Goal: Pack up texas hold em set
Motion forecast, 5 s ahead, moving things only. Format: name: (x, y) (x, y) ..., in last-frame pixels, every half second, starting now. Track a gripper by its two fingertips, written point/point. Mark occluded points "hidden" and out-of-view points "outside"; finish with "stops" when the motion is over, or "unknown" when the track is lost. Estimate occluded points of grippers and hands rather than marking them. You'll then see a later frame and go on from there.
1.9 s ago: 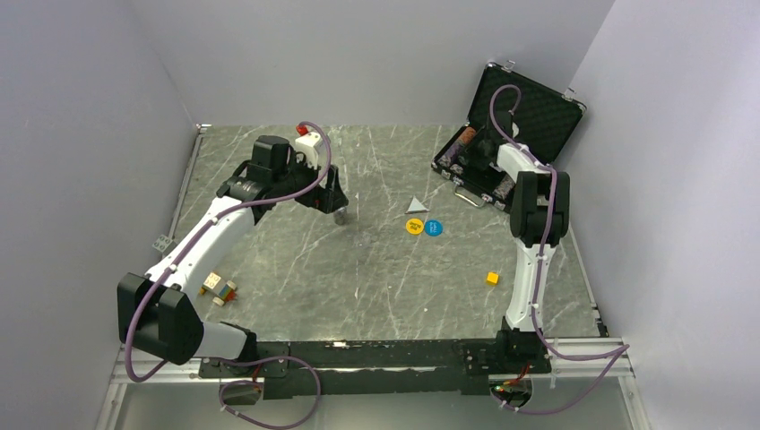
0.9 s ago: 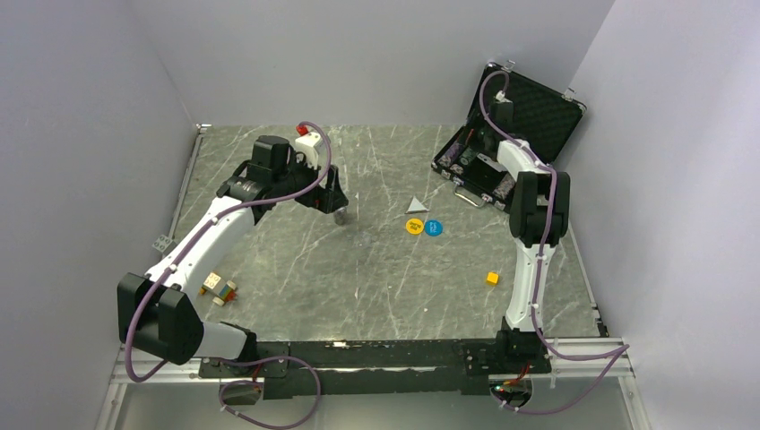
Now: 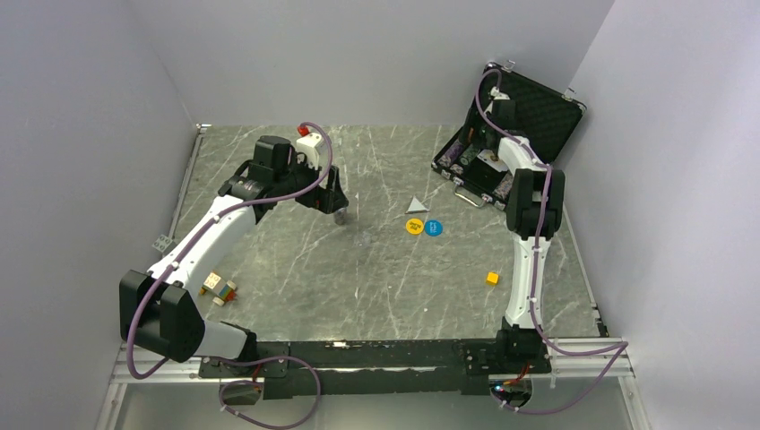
grey poker chip stack: (341, 216) (341, 216) (341, 216) (341, 216) (341, 216) (341, 216) (341, 216) (341, 216) (342, 217) (365, 217) (379, 217)
robot's left gripper: (323, 191)/(348, 202) (323, 191)/(348, 202) (323, 191)/(348, 202) (322, 190)/(347, 202) (323, 202)/(348, 213) (325, 206)/(350, 217) (328, 205)/(348, 214) (336, 206)/(348, 211) (336, 208)/(347, 213) (356, 207)/(366, 211) (375, 213)/(381, 216)
robot's right gripper: (460, 138)/(479, 143) (457, 145)/(474, 148) (454, 154)/(469, 155) (452, 154)/(474, 155) (466, 135)/(491, 139) (460, 166)/(484, 172) (462, 172)/(486, 176) (462, 176)/(487, 180) (462, 177)/(487, 181) (420, 192)/(442, 182) (390, 222)/(407, 204)

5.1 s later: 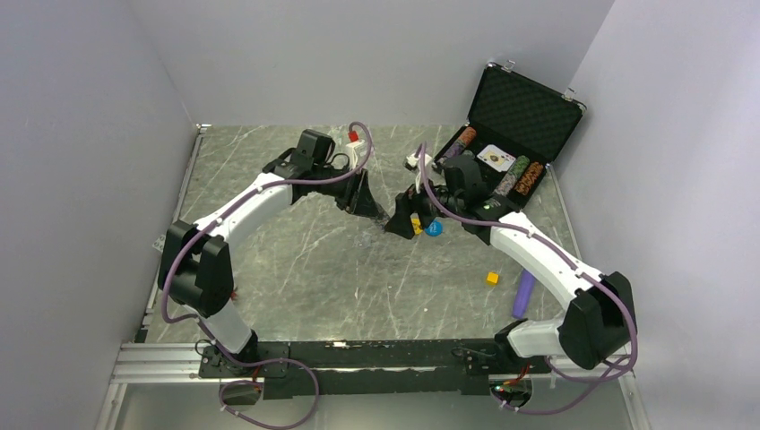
grey poker chip stack: (381, 217) (384, 219) (399, 220) (463, 214) (509, 210) (511, 209) (512, 210) (512, 209) (521, 204) (533, 201) (529, 202)
robot's left gripper: (377, 213)/(382, 216) (382, 215)/(386, 218) (368, 200)/(382, 213) (338, 177)/(362, 191) stops
robot's right gripper: (385, 227)/(401, 209) (375, 229)/(383, 218) (393, 231)/(403, 224) (482, 211)/(494, 215) (505, 203)/(515, 211) (506, 200)/(516, 208) (506, 204)/(516, 212) (506, 202)/(515, 210) (514, 198)/(522, 207) (529, 192)/(537, 201) (523, 195)/(532, 204)

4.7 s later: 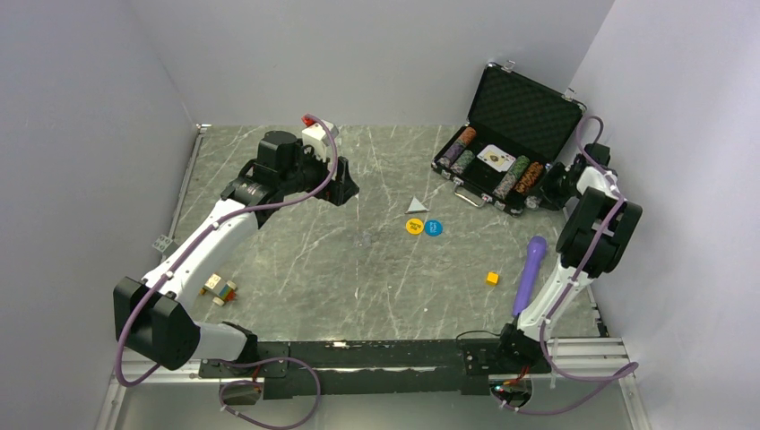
grey poker chip stack: (533, 202) (526, 203) (518, 204) (514, 204) (515, 202) (520, 197) stops
robot's left gripper: (332, 175)/(358, 189) (332, 176)/(358, 190) (332, 176)/(358, 190) (332, 175)/(358, 189) (331, 175)/(358, 189) (331, 175)/(358, 189) (331, 175)/(357, 189) (331, 175)/(357, 189) (331, 175)/(358, 189) (331, 175)/(357, 189) (307, 179)/(337, 195)
robot's right gripper: (528, 195)/(536, 203) (517, 194)/(525, 203) (507, 198)/(514, 207) (507, 197)/(513, 207) (507, 197)/(514, 207) (517, 188)/(523, 199) (513, 189)/(518, 200) (512, 192)/(520, 200) (513, 187)/(525, 199) (526, 183)/(540, 193) (476, 189)/(498, 194)

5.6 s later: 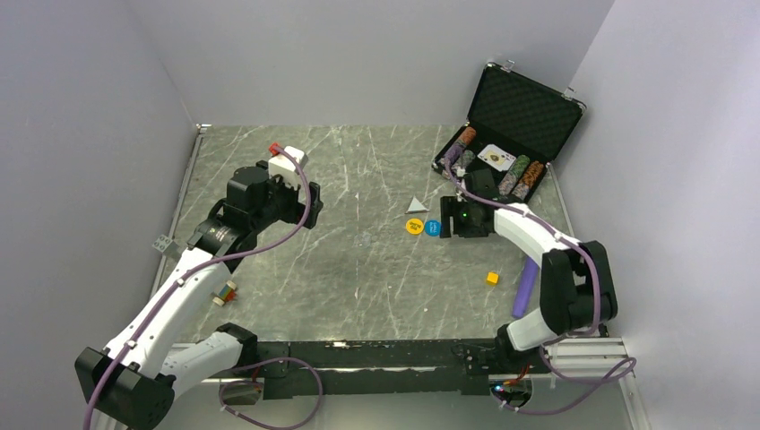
blue round blind button: (433, 228) (433, 228) (434, 228) (434, 227) (435, 224) (437, 210) (484, 161) (479, 170) (483, 174) (482, 176) (478, 179)
robot's right gripper: (441, 235)/(464, 234) (425, 234)/(447, 230) (425, 232)/(444, 229) (427, 230)/(445, 227) (428, 229)/(444, 226) (429, 214)/(444, 211) (477, 161)/(493, 162) (470, 169)/(485, 171) (477, 173)/(492, 175) (472, 177)/(487, 179) (469, 174)/(489, 177)

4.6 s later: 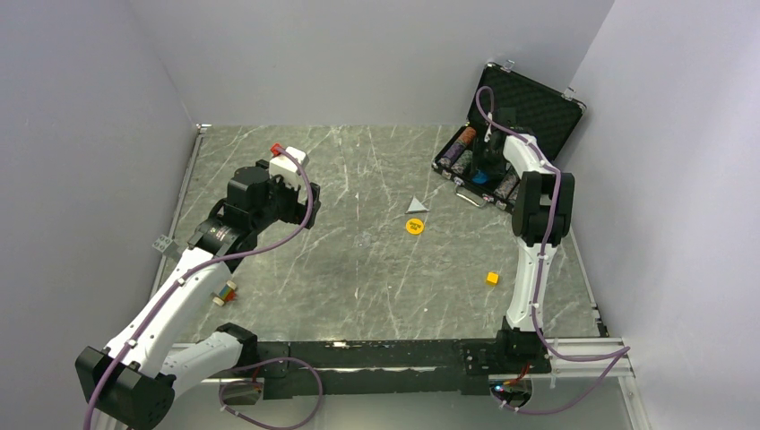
yellow round blind button: (414, 226) (414, 226) (414, 226) (414, 226) (414, 227) (414, 227) (414, 227) (414, 227) (427, 215) (466, 179) (478, 176)
robot's right gripper: (472, 177)/(486, 179) (469, 172)/(489, 175) (460, 161)/(481, 164) (410, 218)/(431, 213) (405, 229)/(427, 223) (406, 231)/(427, 225) (406, 232)/(426, 225) (405, 229)/(422, 224) (407, 226)/(422, 222) (457, 177)/(473, 177) (487, 163)/(503, 166)

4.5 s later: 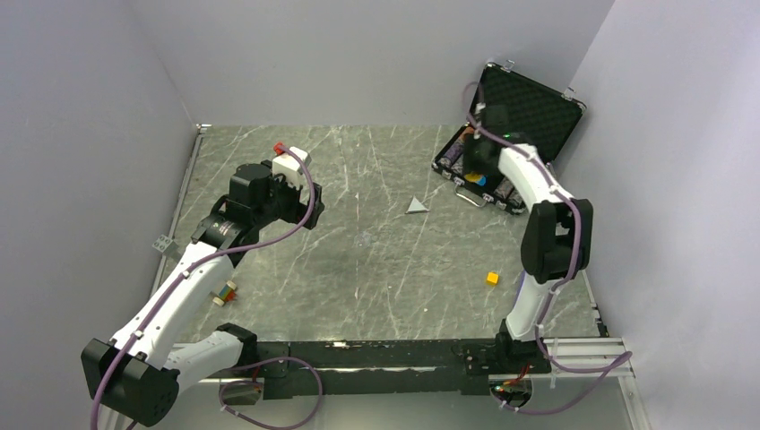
yellow round blind button: (473, 175) (478, 176) (484, 177) (486, 182) (487, 183) hidden hidden (487, 183) stops
robot's left gripper: (293, 190)/(324, 206) (294, 192)/(325, 207) (294, 192)/(325, 207) (294, 192)/(325, 207) (294, 192)/(324, 207) (286, 190)/(318, 203) (268, 190)/(302, 196) stops
robot's right gripper: (465, 172)/(481, 173) (486, 166)/(501, 168) (482, 174)/(497, 176) (479, 176)/(499, 179) (478, 176)/(498, 179) (433, 175)/(454, 173) (375, 228)/(395, 221) (355, 239)/(374, 230) (351, 241)/(370, 231) stops

